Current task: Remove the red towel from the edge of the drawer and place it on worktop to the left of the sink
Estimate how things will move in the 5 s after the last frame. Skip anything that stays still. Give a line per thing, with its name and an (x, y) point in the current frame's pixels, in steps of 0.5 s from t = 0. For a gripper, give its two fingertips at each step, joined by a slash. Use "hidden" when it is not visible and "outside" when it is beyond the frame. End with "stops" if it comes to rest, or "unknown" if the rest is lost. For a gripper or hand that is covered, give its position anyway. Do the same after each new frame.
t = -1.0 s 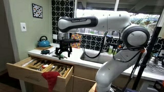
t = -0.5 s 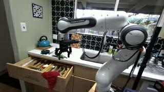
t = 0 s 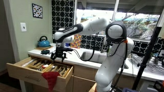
red towel: (51, 79) (51, 79) (51, 79) (51, 79) (51, 79) (51, 79) (50, 78) (49, 76) (52, 68) (54, 63) (60, 57)
gripper: (62, 62)/(54, 63) (59, 66)/(51, 67) (59, 68)/(52, 70) (58, 70)/(52, 73) (56, 72)/(51, 75) (54, 74)/(52, 76) (53, 73)/(53, 74) (52, 71)/(52, 72) (54, 62)/(54, 62) (56, 60)/(56, 60) (61, 53)/(61, 53)

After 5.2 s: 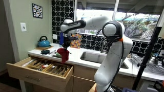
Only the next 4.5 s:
red towel: (64, 54) (64, 54) (70, 50) (73, 49) (74, 52) (75, 55) (75, 56) stops
gripper: (66, 50)/(65, 51) (66, 50)/(66, 50) (71, 46)/(71, 46) (74, 45)/(74, 46) (75, 49)/(75, 49) (76, 54)/(76, 54) (76, 56)/(75, 57) (75, 52)/(72, 55) (76, 44)/(72, 47) (78, 40)/(74, 43)

